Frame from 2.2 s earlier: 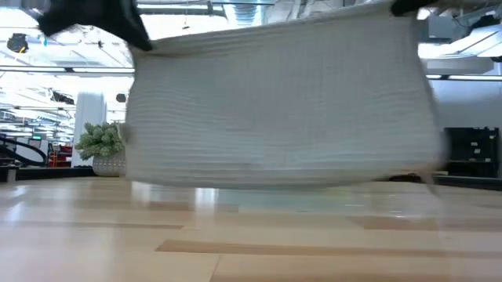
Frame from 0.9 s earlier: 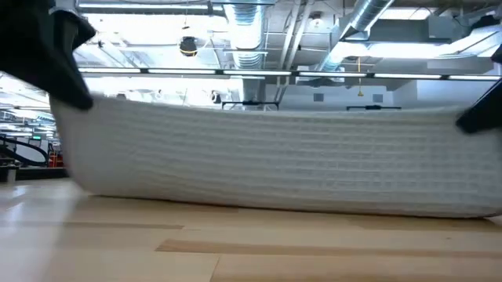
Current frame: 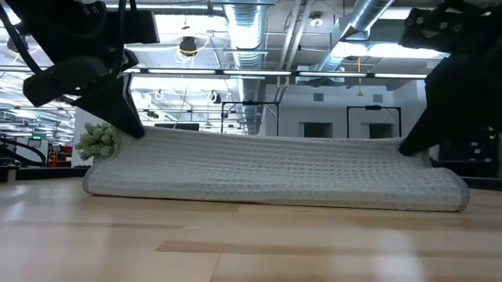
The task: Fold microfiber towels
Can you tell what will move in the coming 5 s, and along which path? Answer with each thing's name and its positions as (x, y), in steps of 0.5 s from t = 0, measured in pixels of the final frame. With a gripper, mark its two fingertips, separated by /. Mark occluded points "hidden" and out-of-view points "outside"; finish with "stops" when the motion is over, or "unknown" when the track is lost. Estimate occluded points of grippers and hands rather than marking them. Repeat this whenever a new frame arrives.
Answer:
grey waffle-weave towel: (278, 172) (278, 176) (283, 186) (280, 191) (278, 191) (278, 192) (278, 192) (280, 192) (263, 179) (268, 171) (268, 167)
robot's left gripper: (141, 136)/(141, 136) (141, 138)/(141, 138) (142, 138)/(141, 140) (157, 131)/(154, 138) (163, 133)/(157, 137) (171, 140)/(164, 145) (147, 190)/(140, 195) (150, 192)/(143, 195) (154, 190)/(148, 192) (189, 209)/(186, 211) (199, 201)/(197, 202)
robot's right gripper: (403, 150)/(404, 150) (408, 157)/(409, 156) (402, 166)/(405, 163) (412, 158)/(419, 152) (428, 138)/(454, 144) (423, 185)/(456, 190) (410, 206)/(439, 214) (414, 197)/(416, 198) (344, 121)/(346, 123) (273, 76)/(275, 79) (245, 107)/(248, 111)

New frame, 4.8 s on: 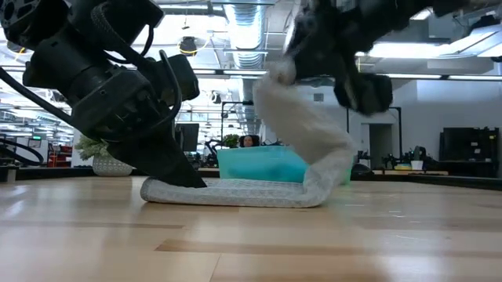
grey waffle-weave towel: (271, 166) (263, 168) (257, 169) (252, 173) (247, 177) (249, 175) (249, 172) (244, 176) (239, 179) stops
robot's left gripper: (198, 202)/(196, 203) (199, 201)/(198, 201) (202, 199)/(201, 198) (203, 198)/(202, 197) (202, 199)/(201, 196) (213, 187)/(215, 183) (203, 170)/(205, 164) (182, 182)/(183, 180) (187, 176)/(190, 174) (177, 167)/(180, 171) (172, 103)/(161, 99)
robot's right gripper: (263, 82)/(265, 86) (226, 109)/(229, 114) (222, 107)/(230, 117) (211, 91)/(232, 121) (250, 88)/(262, 119) (238, 89)/(250, 107) (238, 91)/(250, 107) (232, 100)/(248, 114) (241, 103)/(255, 116) (253, 114)/(265, 124) (272, 119)/(279, 127)

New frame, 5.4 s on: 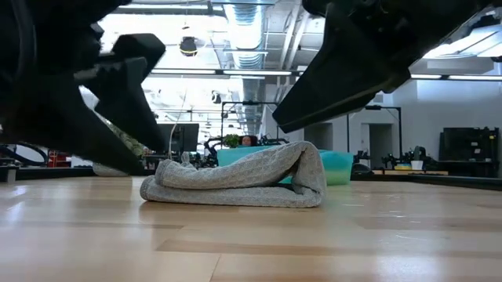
robot's left gripper: (166, 147)/(144, 165) (186, 160)/(163, 190) (186, 167)/(173, 183) (178, 150)/(176, 153) (177, 157)/(174, 160) (181, 162)/(178, 165) (177, 137)/(175, 140) (158, 150)/(152, 155) (176, 75)/(176, 85) (200, 134)/(200, 135) (178, 179)/(178, 179)
robot's right gripper: (275, 122)/(282, 129) (277, 123)/(283, 130) (276, 122)/(284, 130) (276, 122)/(284, 131) (270, 129)/(285, 137) (287, 190)/(304, 190) (290, 200)/(306, 198) (292, 203)/(308, 200) (292, 203)/(308, 200) (290, 203)/(306, 200) (287, 173)/(300, 174)

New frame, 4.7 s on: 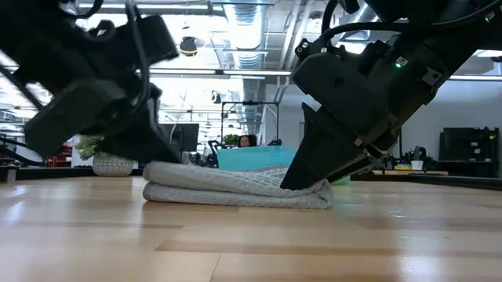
grey waffle-weave towel: (235, 186) (232, 187) (229, 187) (235, 187) (246, 187) (251, 161) (257, 138) (269, 107) (265, 108) (247, 117) (248, 120)
robot's left gripper: (184, 169)/(184, 170) (179, 180)/(179, 180) (172, 186)/(172, 186) (171, 187)/(171, 187) (151, 126)/(151, 127) (145, 106)/(145, 106) (142, 108)/(142, 108) stops
robot's right gripper: (290, 203)/(306, 200) (273, 99)/(284, 108) (231, 154)/(244, 157) (235, 211)/(243, 211) (246, 186)/(247, 186) (250, 129)/(251, 129) (253, 112)/(254, 113) (263, 63)/(263, 64) (255, 106)/(256, 106) (242, 82)/(243, 82) (242, 74)/(243, 75)

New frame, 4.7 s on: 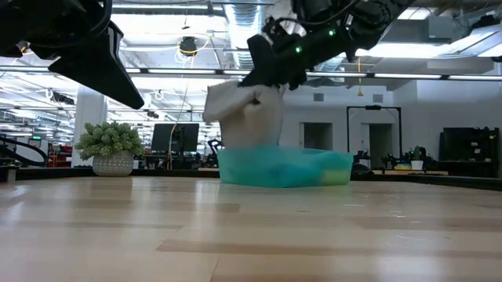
grey waffle-weave towel: (248, 119) (249, 121) (260, 147) (267, 154) (266, 156) stops
robot's left gripper: (141, 106)/(141, 106) (141, 106)/(141, 106) (139, 107)/(139, 107) (142, 106)/(142, 106) (140, 107)/(140, 107) (145, 104)/(145, 104) (148, 100)/(148, 100) (154, 86)/(154, 87) (132, 9)/(132, 8) (102, 40)/(102, 39) (107, 54)/(107, 54)
robot's right gripper: (240, 88)/(241, 88) (240, 88)/(241, 88) (253, 128)/(256, 128) (267, 142)/(272, 142) (272, 118)/(278, 120) (264, 157)/(268, 158) (268, 116)/(272, 117) (274, 143)/(277, 144) (325, 21)/(324, 26) (399, 15)/(394, 24) (413, 49)/(408, 57)

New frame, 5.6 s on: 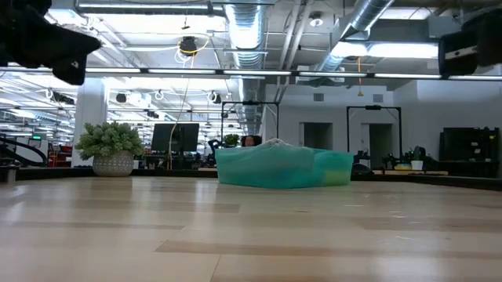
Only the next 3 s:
robot's left gripper: (98, 46)/(98, 46) outside outside outside stops
robot's right gripper: outside/(490, 17) (451, 44)/(436, 55) stops

